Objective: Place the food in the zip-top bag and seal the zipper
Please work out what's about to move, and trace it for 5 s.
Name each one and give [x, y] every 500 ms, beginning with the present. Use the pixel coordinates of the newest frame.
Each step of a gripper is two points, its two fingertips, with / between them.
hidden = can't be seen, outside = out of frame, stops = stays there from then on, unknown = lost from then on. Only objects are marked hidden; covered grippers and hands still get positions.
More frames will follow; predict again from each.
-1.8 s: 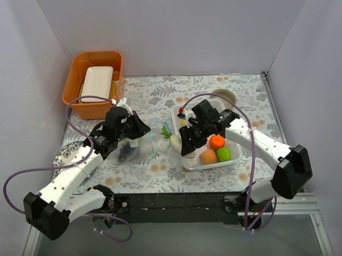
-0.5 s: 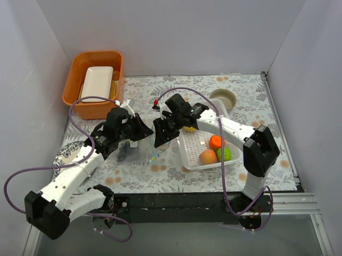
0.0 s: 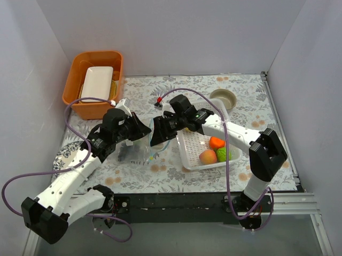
clear zip-top bag: [143, 142] [144, 140] [141, 139] [141, 138] [142, 135] [135, 132] [135, 132] [142, 138] stops
white radish with green leaves: [151, 141] [151, 140] [149, 140] [149, 140] [146, 137] [136, 136] [129, 136] [134, 142] stops
dark grape bunch: [126, 151] [127, 152] [130, 151] [130, 151] [134, 151] [136, 151] [129, 149] [126, 150] stops
robot's left gripper: [150, 130]/[151, 129] [143, 126]/[144, 125] [130, 120]/[131, 120] [133, 121]/[134, 121] [131, 122]/[132, 122] [116, 119]/[117, 118] [124, 121]/[124, 120] [143, 124]/[144, 123] [148, 125]/[148, 125] stops
robot's right gripper: [150, 145]/[156, 142] [159, 134]/[167, 131] [174, 135]/[182, 133] [165, 143]/[170, 142] [156, 127]/[156, 127] [146, 130]/[146, 130] [152, 133]/[152, 133] [173, 122]/[187, 120] [187, 127]/[202, 125] [182, 123]/[196, 119] [184, 129]/[195, 126]

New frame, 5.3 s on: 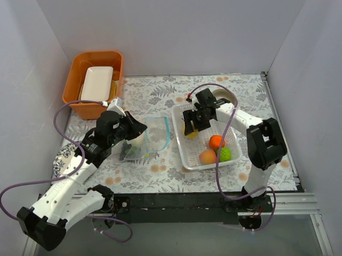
yellow pear: [190, 130] [193, 129] [192, 125] [191, 122] [184, 124] [170, 132] [160, 137] [155, 139] stops
peach: [208, 157] [208, 157] [208, 157] [208, 157] [208, 157] [208, 157] [208, 157] [208, 157] [208, 157] [203, 151] [199, 145]
robot's right gripper: [186, 134]/[196, 131] [188, 133]/[199, 130] [190, 130]/[201, 127] [189, 126]/[200, 124] [180, 131]/[189, 128] [168, 139]/[177, 134] [157, 134]/[166, 130] [166, 125]/[180, 121] [200, 121]/[216, 122] [204, 151]/[217, 153] [197, 150]/[207, 152]

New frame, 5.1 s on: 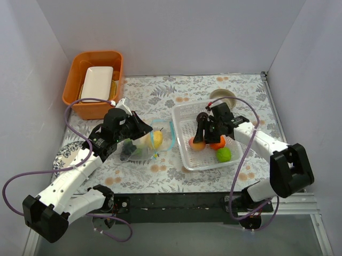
peach: [197, 143] [193, 135] [189, 128] [186, 122] [188, 125] [194, 129] [185, 136] [173, 138] [160, 140] [151, 141] [136, 149]
dark purple round fruit: [203, 118] hidden hidden hidden hidden hidden hidden hidden [209, 117] stops
robot's left gripper: [151, 128]/[152, 128] [150, 128]/[151, 127] [149, 128]/[150, 128] [149, 128]/[150, 128] [149, 128]/[150, 128] [149, 129]/[150, 129] [150, 130]/[151, 130] [152, 130]/[153, 130] [152, 130]/[153, 130] [146, 125]/[147, 125] [140, 123]/[141, 123]
robot's right gripper: [194, 141]/[204, 142] [192, 129]/[207, 128] [185, 123]/[200, 126] [182, 120]/[195, 126] [182, 122]/[192, 127] [187, 127]/[199, 129] [178, 136]/[188, 136] [166, 139]/[175, 137] [153, 142]/[162, 140] [145, 142]/[152, 140] [146, 139]/[157, 134]

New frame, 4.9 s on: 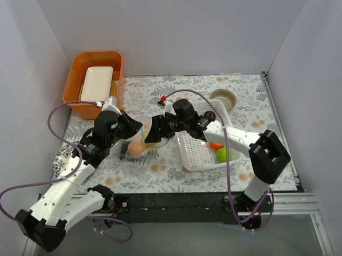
clear zip-top bag: [141, 139] [141, 138] [141, 138] [136, 137] [128, 137] [133, 142] [138, 145] [141, 145] stops
white radish with green leaves: [133, 140] [133, 140] [133, 140] [127, 140] [117, 141] [121, 146] [126, 148] [130, 148] stops
dark grape bunch: [125, 149] [125, 149] [125, 149] [121, 151] [110, 154] [115, 158] [118, 159] [122, 158] stops
yellow pear: [150, 139] [150, 139] [150, 139] [139, 134] [128, 137] [137, 142] [142, 145] [145, 144] stops
peach: [136, 149] [136, 149] [136, 149] [129, 149] [121, 152] [128, 157] [133, 159] [136, 158] stops
orange: [217, 142] [217, 142] [217, 142] [217, 142] [217, 142] [217, 142] [217, 142] [216, 141] [214, 139] [210, 136] [206, 133]
robot's left gripper: [141, 124]/[141, 123] [140, 123]/[141, 123] [140, 123]/[140, 123] [127, 116]/[128, 115] [119, 116]/[120, 115] [135, 131]/[136, 130] [146, 128]/[147, 128] [148, 127]/[149, 127] stops
robot's right gripper: [145, 140]/[155, 136] [161, 132]/[174, 129] [165, 141]/[167, 141] [147, 116]/[147, 116] [145, 123]/[145, 123] [158, 138]/[161, 137] [174, 121]/[188, 119] [207, 140]/[222, 140] [206, 143]/[220, 142] [204, 135]/[219, 135] [201, 133]/[214, 132]

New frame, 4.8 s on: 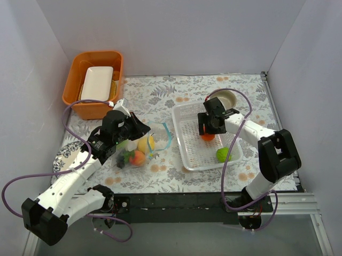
orange: [207, 134] [205, 132] [202, 132] [196, 130] [175, 132] [156, 136] [156, 139] stops
robot's right gripper: [202, 134]/[215, 133] [198, 132]/[212, 131] [197, 133]/[209, 132] [191, 131]/[203, 130] [167, 131]/[177, 129] [151, 137]/[162, 134] [160, 126]/[173, 122] [198, 125]/[214, 124] [208, 139]/[226, 138] [210, 146]/[228, 145] [212, 151]/[229, 149]

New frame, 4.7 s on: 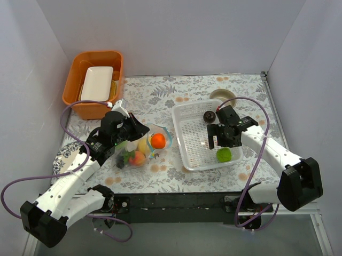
bumpy green fruit: [224, 155] [220, 156] [216, 156] [214, 157] [214, 157] [212, 154] [208, 148] [205, 143] [205, 142] [206, 142] [190, 142]
robot's right gripper: [211, 148]/[229, 146] [210, 152]/[226, 150] [198, 142]/[213, 142] [205, 131]/[222, 131] [204, 144]/[221, 144] [202, 153]/[218, 152] [203, 150]/[216, 148] [196, 145]/[211, 142] [197, 140]/[211, 137] [200, 143]/[211, 141] [188, 131]/[198, 130]

